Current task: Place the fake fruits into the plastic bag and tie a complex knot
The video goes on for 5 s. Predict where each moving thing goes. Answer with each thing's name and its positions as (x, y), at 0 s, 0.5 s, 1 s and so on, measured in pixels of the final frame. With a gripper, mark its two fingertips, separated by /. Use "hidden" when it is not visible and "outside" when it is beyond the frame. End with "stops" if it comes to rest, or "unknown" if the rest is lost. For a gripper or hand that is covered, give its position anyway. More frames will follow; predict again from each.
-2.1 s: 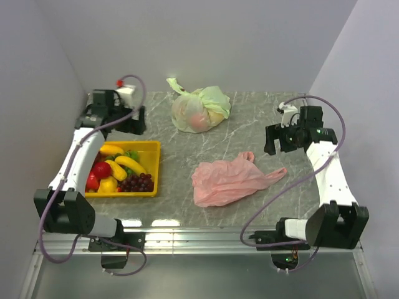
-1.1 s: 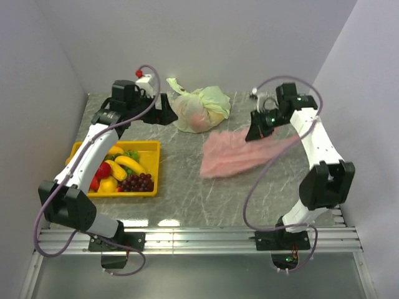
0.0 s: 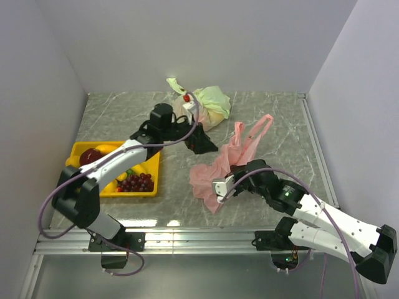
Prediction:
pink plastic bag: (226, 168) (221, 162) (207, 149) (200, 142) (202, 141) (194, 144) (194, 145) (200, 147) (211, 150) (220, 154) (216, 156)
robot's left gripper: (210, 139)/(218, 148) (224, 146)/(224, 146) (201, 130)/(201, 130) (198, 126)/(198, 126) (200, 123)/(200, 123) (193, 123)/(193, 123) (193, 123)/(193, 123) (181, 127)/(181, 127) (168, 137)/(169, 137) (176, 104)/(186, 113) (197, 132)/(202, 141)
robot's right gripper: (231, 167)/(231, 167) (229, 164)/(229, 162) (245, 153)/(261, 135) (240, 169)/(253, 167) (233, 167)/(245, 166) (212, 154)/(222, 157) (206, 148)/(214, 154) (211, 151)/(211, 151) (245, 150)/(245, 150) (247, 146)/(247, 146) (241, 137)/(241, 137)

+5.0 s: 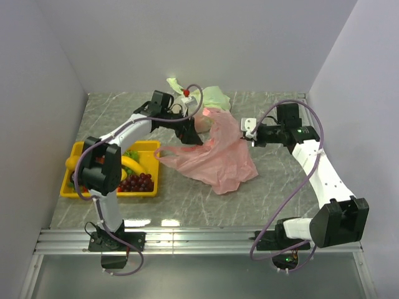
pink plastic bag: (216, 156) (216, 151) (216, 144) (215, 138) (217, 138) (220, 144) (213, 145) (212, 151) (213, 161) (209, 158) (209, 157)
robot's left gripper: (197, 134)/(203, 143) (209, 153)/(212, 156) (208, 141)/(208, 141) (209, 139)/(209, 139) (211, 139)/(211, 139) (182, 153)/(183, 153) (171, 124)/(185, 137) (190, 121)/(198, 145) (211, 134)/(211, 135) (195, 131)/(195, 131) (151, 102)/(161, 101)
robot's right gripper: (240, 137)/(240, 137) (232, 130)/(232, 130) (246, 116)/(257, 108) (227, 154)/(238, 151) (217, 147)/(219, 147) (253, 146)/(253, 146) (240, 150)/(240, 150) (236, 152)/(236, 152) (233, 155)/(233, 155) (234, 154)/(234, 154) (228, 155)/(228, 155)

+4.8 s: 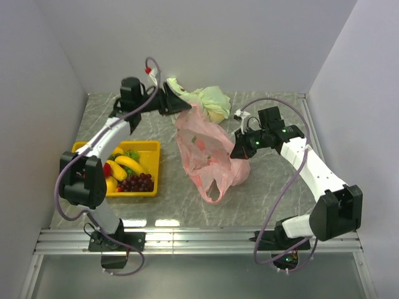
red apple: (102, 170) (102, 170) (102, 170) (102, 170) (102, 170) (102, 170) (103, 167) (167, 134) (196, 119) (211, 141) (221, 148)
robot's left gripper: (186, 110)/(191, 107) (115, 114)/(131, 116) (85, 162)/(107, 162) (84, 168)/(107, 164) (92, 168)/(114, 165) (94, 170)/(111, 168) (96, 166)/(111, 165) (157, 127)/(169, 135) (192, 116)/(203, 126) (204, 131)/(211, 145) (219, 136)/(227, 147)

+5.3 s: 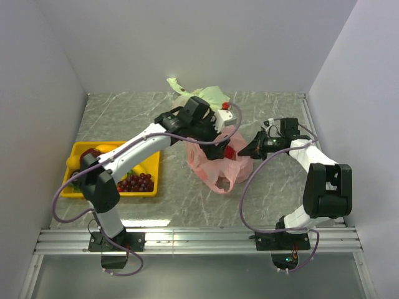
pink plastic bag: (219, 158) (221, 150) (224, 156) (221, 160) (218, 163) (218, 162) (216, 158) (212, 152) (210, 154) stops
red apple: (228, 153) (229, 150) (231, 153) hidden hidden (215, 158) (215, 156) (217, 155) stops
robot's left gripper: (215, 139)/(224, 156) (208, 156)/(208, 176) (218, 168)/(216, 174) (199, 186)/(199, 187) (196, 141)/(195, 166) (209, 141)/(208, 161) (224, 120)/(224, 120) (203, 119)/(204, 119) (163, 97)/(175, 99) (134, 158)/(142, 173) (136, 172)/(141, 188)
robot's right gripper: (238, 154)/(238, 154) (239, 153)/(239, 153) (240, 153)/(240, 153) (240, 144)/(240, 144) (238, 152)/(238, 152) (238, 154)/(238, 154) (238, 154)/(238, 154) (237, 154)/(237, 154) (238, 157)/(238, 157) stops

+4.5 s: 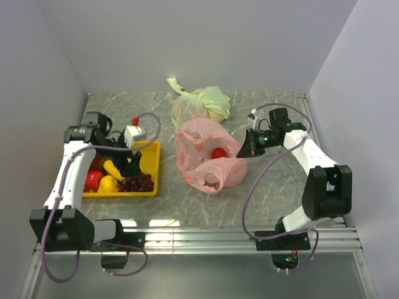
purple grape bunch: (137, 183) (137, 183) (137, 183) (140, 176) (161, 157) (209, 144) (210, 153) (209, 160) stops
robot's left gripper: (134, 158)/(142, 173) (136, 172)/(141, 188) (140, 179)/(143, 190) (143, 174)/(143, 175) (163, 152)/(163, 154) (212, 141)/(213, 142) (215, 145)/(221, 157) (179, 133)/(189, 147) (127, 150)/(137, 166) (117, 161)/(119, 179) (122, 168)/(122, 177)

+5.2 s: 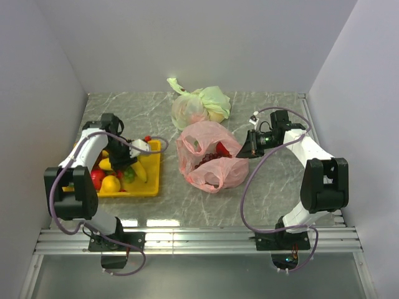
yellow mango: (112, 163) (169, 150) (217, 147) (211, 154) (210, 156) (210, 156) (210, 156) (210, 156) (209, 157) (208, 158) (206, 159)
dark maroon fruit: (94, 159) (100, 162) hidden hidden (109, 166) (110, 167) (112, 164) (121, 148) (175, 150) (223, 153) (226, 156)
robot's left gripper: (124, 162)/(125, 170) (183, 151)/(181, 160) (227, 140)/(227, 149) (221, 136)/(223, 157) (121, 152)/(137, 167) (95, 166)/(117, 169) (101, 163)/(120, 164) (116, 141)/(130, 147) (194, 145)/(199, 158) (225, 149)/(229, 163) (209, 129)/(217, 147)

